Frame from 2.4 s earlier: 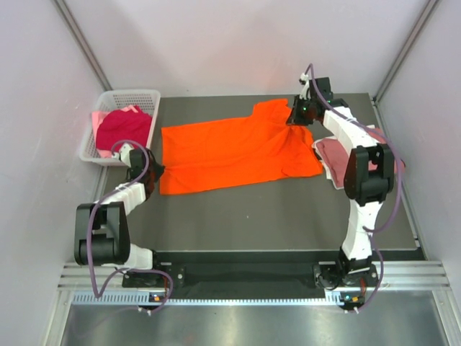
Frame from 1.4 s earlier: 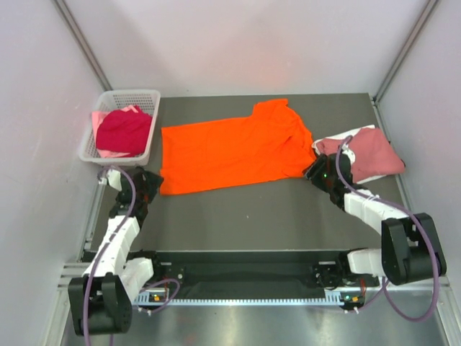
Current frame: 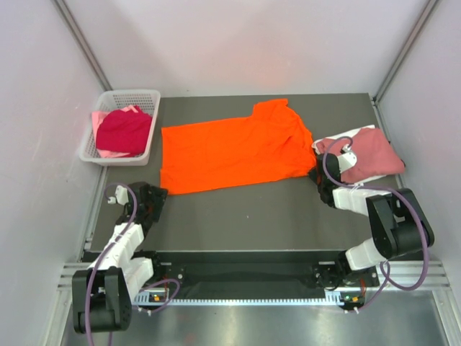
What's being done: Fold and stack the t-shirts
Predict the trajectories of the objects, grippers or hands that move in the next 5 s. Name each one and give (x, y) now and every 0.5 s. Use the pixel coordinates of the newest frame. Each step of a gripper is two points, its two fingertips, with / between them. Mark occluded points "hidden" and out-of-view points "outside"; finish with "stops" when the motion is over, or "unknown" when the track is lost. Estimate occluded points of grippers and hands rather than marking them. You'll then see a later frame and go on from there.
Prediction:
orange t-shirt: (240, 150) (240, 150) (240, 150) (239, 150) (239, 148) (237, 145) (237, 146) (238, 166) (239, 159) (244, 182) (244, 183)
robot's left gripper: (160, 208)/(166, 190) (162, 205)/(167, 189) (165, 195)/(167, 186) (165, 190)/(165, 190) (158, 177)/(158, 177) (155, 193)/(155, 193) (143, 174)/(143, 174) (152, 196)/(152, 196) (148, 195)/(148, 195) (155, 220)/(155, 220) (153, 219)/(153, 219)
robot's right gripper: (314, 168)/(314, 168) (315, 170)/(315, 170) (314, 168)/(314, 168) (315, 169)/(315, 169) (319, 152)/(319, 152) (317, 178)/(317, 178) (317, 157)/(317, 157) (317, 177)/(317, 177) (321, 176)/(321, 176) (325, 205)/(325, 205) (324, 208)/(324, 208)

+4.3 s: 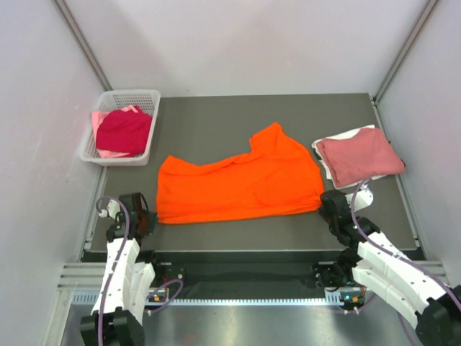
orange t-shirt: (244, 182) (244, 182) (245, 185) (245, 187) (245, 187) (245, 187) (245, 187) (245, 187) (248, 182) (251, 178) (251, 177)
robot's left gripper: (155, 220)/(155, 220) (154, 219)/(154, 219) (149, 227)/(156, 210) (135, 191)/(150, 171) (153, 167)/(169, 152) (157, 161)/(172, 148) (158, 162)/(173, 149) (157, 163)/(173, 151) (161, 155)/(178, 146) (171, 146)/(187, 141) (169, 148)/(182, 144)
robot's right gripper: (325, 204)/(325, 204) (324, 207)/(324, 207) (322, 201)/(331, 211) (315, 154)/(328, 161) (286, 116)/(296, 118) (275, 119)/(285, 120) (273, 125)/(280, 125) (277, 126)/(277, 126) (287, 121)/(287, 121) (299, 120)/(299, 120) (298, 120)/(298, 120)

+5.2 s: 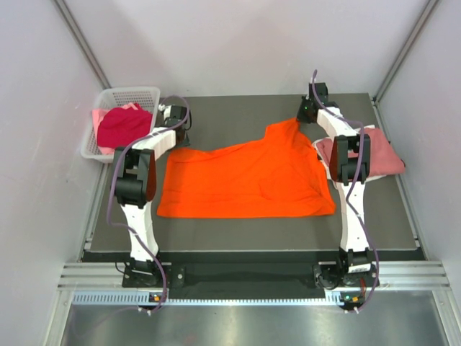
orange t-shirt: (251, 177) (251, 176) (250, 174) (249, 173) (248, 174) (246, 180) (246, 182) (246, 183) (246, 186) stops
robot's left gripper: (171, 148)/(181, 145) (174, 149)/(174, 149) (168, 148)/(168, 148) (163, 144)/(163, 144) (166, 142)/(166, 142) (171, 146)/(171, 146) (170, 150)/(170, 150) (164, 156)/(164, 156) (167, 157)/(167, 157) (168, 168)/(168, 168) (162, 173)/(164, 172)
robot's right gripper: (298, 120)/(298, 120) (297, 121)/(297, 121) (302, 110)/(302, 110) (303, 113)/(303, 113) (309, 115)/(309, 115) (315, 136)/(315, 136) (317, 139)/(317, 139) (324, 150)/(324, 150) (330, 159)/(330, 159) (330, 169)/(330, 169) (326, 178)/(327, 179)

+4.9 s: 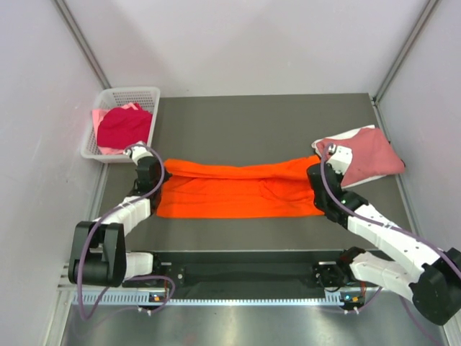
robot's left gripper: (163, 168)/(163, 168) (144, 182)/(160, 168) (150, 176)/(166, 162) (160, 175)/(172, 167) (159, 186)/(169, 179) (159, 191)/(167, 184) (154, 182)/(163, 174) (154, 182)/(163, 174) (167, 177)/(177, 170) (176, 178)/(187, 172) (208, 173)/(219, 169)
robot's right gripper: (326, 175)/(326, 175) (321, 182)/(339, 189) (313, 165)/(328, 169) (310, 156)/(324, 159) (308, 172)/(320, 174) (297, 176)/(306, 177) (284, 183)/(294, 183) (282, 191)/(285, 191) (283, 198)/(295, 198) (285, 183)/(294, 183) (288, 194)/(296, 193)

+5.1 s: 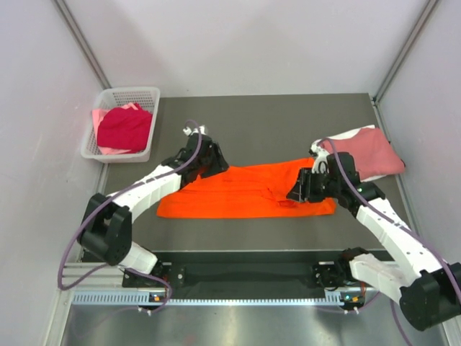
orange t-shirt: (246, 190) (246, 190) (246, 190) (247, 192) (247, 192) (247, 192) (247, 192) (247, 192) (247, 192) (240, 189) (228, 171)
robot's left gripper: (216, 170)/(228, 166) (242, 172)/(254, 170) (210, 170)/(224, 165) (201, 174)/(215, 169) (201, 175)/(215, 170) (198, 174)/(212, 169) (194, 172)/(208, 168) (191, 174)/(204, 169) (189, 173)/(202, 168) (178, 175)/(191, 169) (178, 181)/(191, 175)
robot's right gripper: (287, 196)/(296, 195) (301, 184)/(310, 185) (298, 186)/(306, 188) (311, 201)/(321, 206) (305, 198)/(308, 200) (310, 211)/(314, 213) (310, 214)/(314, 216) (315, 217)/(320, 220) (316, 216)/(323, 220) (307, 191)/(314, 194) (276, 124)/(284, 128)

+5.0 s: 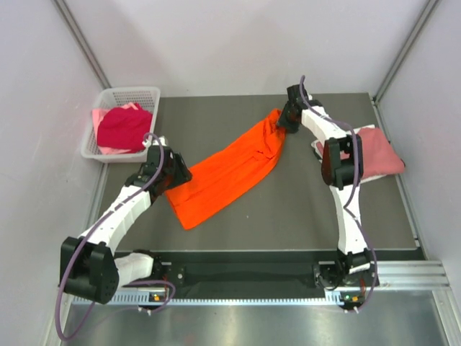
orange t-shirt: (228, 171) (228, 171) (228, 171) (228, 171) (228, 171) (228, 171) (228, 171) (228, 171) (228, 171) (229, 172) (238, 174)
robot's left gripper: (178, 181)/(191, 175) (178, 183)/(191, 178) (199, 199)/(211, 198) (205, 214)/(217, 216) (208, 217)/(213, 218) (234, 220)/(234, 220) (234, 205)/(249, 209) (208, 209)/(216, 212) (213, 212)/(216, 213) (221, 215)/(221, 215) (278, 213)/(278, 213)
robot's right gripper: (279, 129)/(285, 132) (283, 133)/(295, 139) (281, 162)/(292, 166) (278, 154)/(288, 159) (275, 140)/(285, 146) (275, 139)/(285, 145) (277, 145)/(289, 151) (278, 147)/(290, 153) (279, 147)/(290, 153) (281, 144)/(292, 151) (298, 144)/(310, 151)

